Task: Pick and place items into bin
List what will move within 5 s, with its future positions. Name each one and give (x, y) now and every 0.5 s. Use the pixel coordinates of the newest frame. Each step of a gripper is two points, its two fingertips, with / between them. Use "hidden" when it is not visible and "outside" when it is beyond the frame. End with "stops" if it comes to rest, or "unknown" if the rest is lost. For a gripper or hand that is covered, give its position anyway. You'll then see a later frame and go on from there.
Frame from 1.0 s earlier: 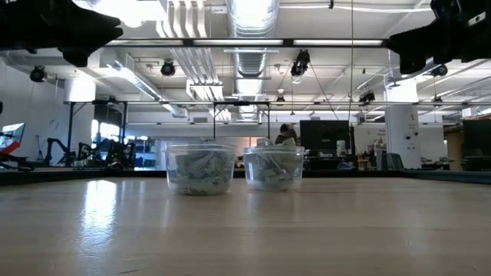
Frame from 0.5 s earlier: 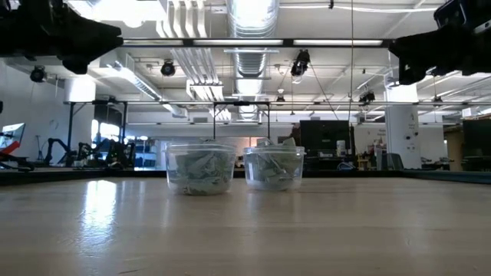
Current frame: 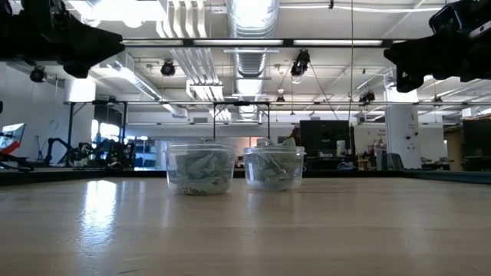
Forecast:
robot's left gripper: (125, 49)/(123, 44) (124, 45)/(122, 39) (125, 55)/(122, 50) (123, 48)/(118, 43) (124, 66)/(120, 62) (125, 78)/(120, 75) (127, 89)/(121, 88) (118, 73)/(107, 70) (119, 78)/(108, 75) (120, 90)/(110, 89) (121, 91)/(110, 88)
robot's right gripper: (387, 51)/(383, 54) (394, 36)/(390, 39) (396, 35)/(392, 38) (400, 34)/(396, 37) (393, 63)/(389, 66) stops

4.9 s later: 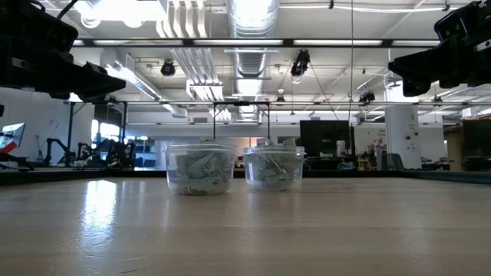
robot's left gripper: (121, 94)/(110, 93) (115, 72)/(103, 68) (114, 73)/(102, 69) (116, 70)/(103, 66) stops

